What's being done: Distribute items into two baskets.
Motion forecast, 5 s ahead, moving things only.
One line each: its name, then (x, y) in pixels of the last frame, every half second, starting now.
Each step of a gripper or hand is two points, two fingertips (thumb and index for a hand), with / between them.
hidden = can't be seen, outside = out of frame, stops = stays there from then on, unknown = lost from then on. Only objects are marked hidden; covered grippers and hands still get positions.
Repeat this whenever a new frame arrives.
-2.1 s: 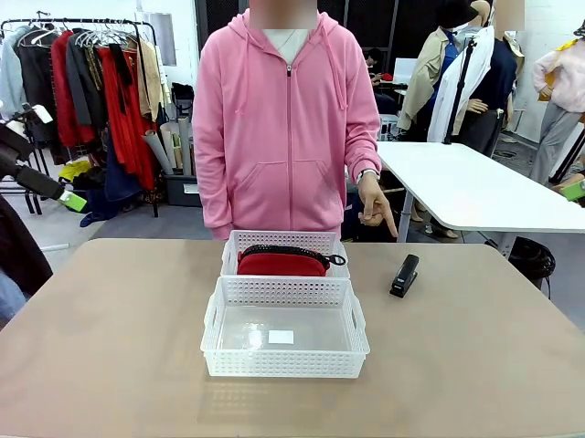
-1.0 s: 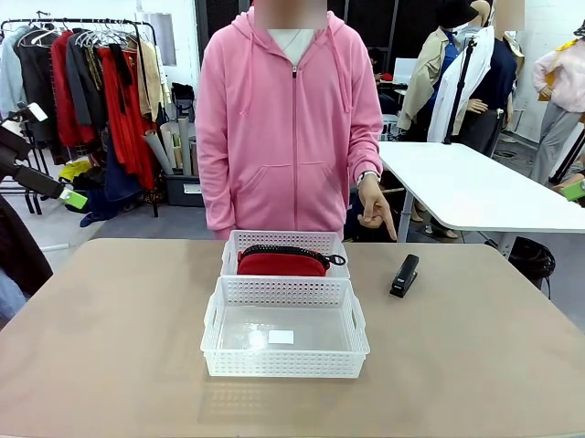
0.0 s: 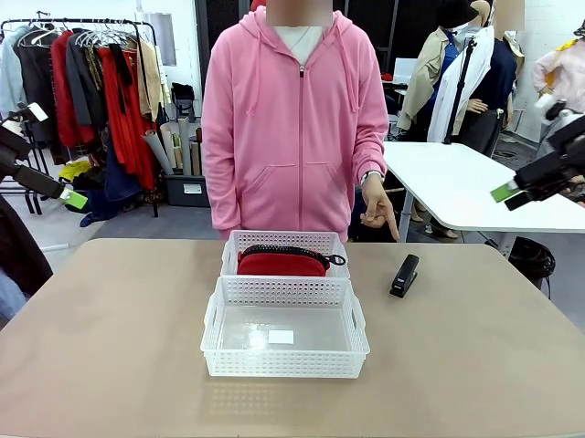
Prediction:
robot's right gripper: (503, 208)/(489, 198) (467, 226)/(443, 219) (466, 245)/(429, 242) (450, 246)/(412, 239) (444, 247)/(406, 240) (444, 249)/(406, 241) (439, 259)/(399, 252) (431, 268)/(392, 258) (430, 274)/(393, 263) (429, 281)/(393, 269) (427, 284)/(393, 273)

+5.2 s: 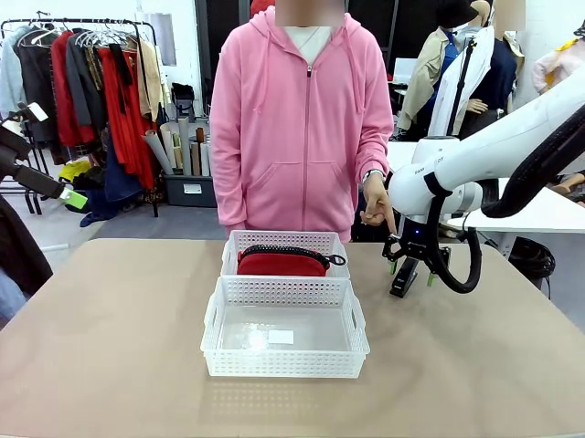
black stapler: (404, 276) (405, 276) (406, 277) (407, 276) (421, 240) (435, 215) (440, 207) (444, 203) stops
hand on the left: outside outside outside outside outside outside outside (275, 229)/(262, 240) (283, 231)/(267, 251) (293, 235)/(273, 265) (291, 239)/(272, 269)
hand on the right: (368, 217)/(394, 234) (362, 229)/(382, 243) (356, 241)/(369, 253) (350, 248)/(360, 259) (350, 248)/(359, 259) (350, 249)/(359, 260) (351, 248)/(360, 259) (352, 248)/(361, 259) (351, 247)/(360, 258) (349, 246)/(358, 257) (346, 245)/(355, 257)
robot's right gripper: (427, 285)/(393, 274) (418, 286)/(396, 279) (412, 286)/(400, 282) (412, 285)/(400, 281) (421, 245)/(408, 243) (441, 219)/(432, 220) (448, 209)/(440, 210) stops

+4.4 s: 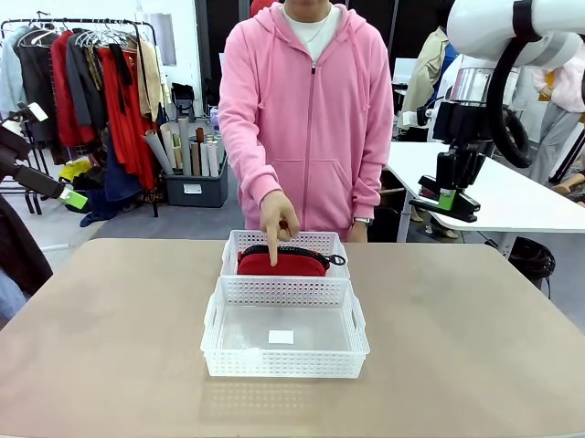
black stapler: (445, 201) (445, 203) (445, 204) (444, 206) (430, 228) (409, 251) (382, 272) (344, 283) (311, 297) (293, 307) (290, 322)
hand on the left: (293, 235)/(273, 265) (292, 238)/(272, 268) (290, 241)/(271, 271) (288, 245)/(271, 275) (290, 245)/(271, 275) (291, 243)/(270, 272) (291, 241)/(270, 270) (284, 245)/(265, 273) (280, 249)/(260, 278) (281, 247)/(262, 276) (268, 238)/(254, 257)
hand on the right: (349, 246)/(358, 257) (347, 245)/(356, 257) (344, 245)/(353, 256) (342, 244)/(351, 255) (346, 248)/(356, 259) (359, 250)/(367, 261) (361, 250)/(369, 261) outside (347, 249)/(356, 260) (344, 248)/(353, 259) outside
robot's right gripper: (451, 208)/(443, 209) (451, 208)/(443, 209) (451, 208)/(443, 209) (449, 213)/(441, 215) (438, 233)/(431, 236) (416, 254)/(409, 260) (388, 278)/(383, 284) (347, 285)/(344, 294) (318, 299)/(317, 309) (298, 306)/(300, 317) (291, 318)/(293, 329)

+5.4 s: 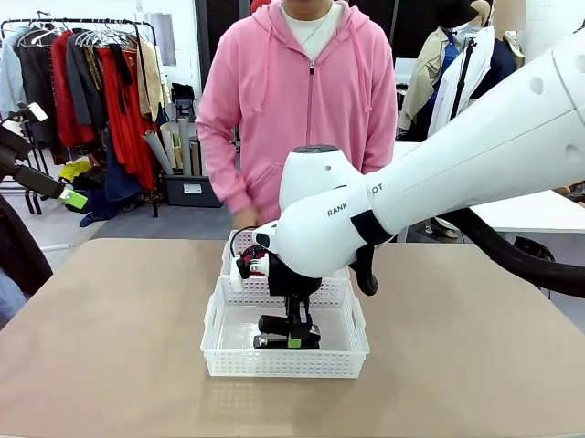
black stapler: (287, 335) (288, 340) (289, 345) stops
robot's right gripper: (291, 333)/(293, 344) (290, 342)/(292, 354) (291, 333)/(294, 354) (308, 292)/(308, 322) (328, 288)/(325, 315) (328, 289)/(325, 316) (328, 289)/(325, 316) (345, 276)/(337, 300) (415, 232)/(399, 240) (471, 212)/(456, 202) (502, 223)/(493, 209)

